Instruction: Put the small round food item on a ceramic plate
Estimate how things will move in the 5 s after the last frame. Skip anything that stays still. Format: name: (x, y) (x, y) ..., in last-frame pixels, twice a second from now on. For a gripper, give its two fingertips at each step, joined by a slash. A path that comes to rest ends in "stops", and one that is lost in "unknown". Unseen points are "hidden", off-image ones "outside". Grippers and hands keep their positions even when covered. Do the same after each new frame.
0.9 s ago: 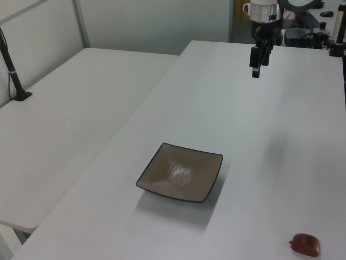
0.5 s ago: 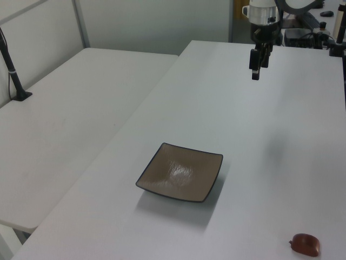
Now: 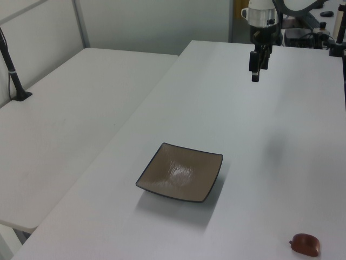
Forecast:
small reddish-brown food item: (305, 245) (305, 245) (305, 245) (305, 245) (305, 245) (305, 245) (305, 245) (305, 245) (304, 246) (279, 229) (246, 206)
gripper: (265, 70)/(256, 82) (258, 81)/(251, 94) (264, 122)/(258, 139) (276, 154)/(273, 174) (292, 183)/(290, 205) (315, 226)/(319, 255) (314, 234)/outside (305, 236)/outside (303, 248)/(304, 258) (290, 242)/(290, 247) (243, 207)/(242, 210)

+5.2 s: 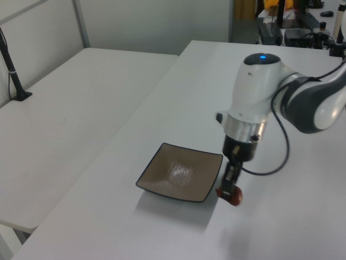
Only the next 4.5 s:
small reddish-brown food item: (230, 194) (201, 172) (177, 177) stops
gripper: (228, 196)/(226, 199) (202, 172)/(199, 175) (194, 156)/(181, 167) (194, 143)/(178, 154) (227, 125)/(218, 142) (255, 97)/(247, 114) (262, 71)/(253, 82) (263, 55)/(253, 64) (265, 51)/(255, 61) (266, 53)/(256, 64)

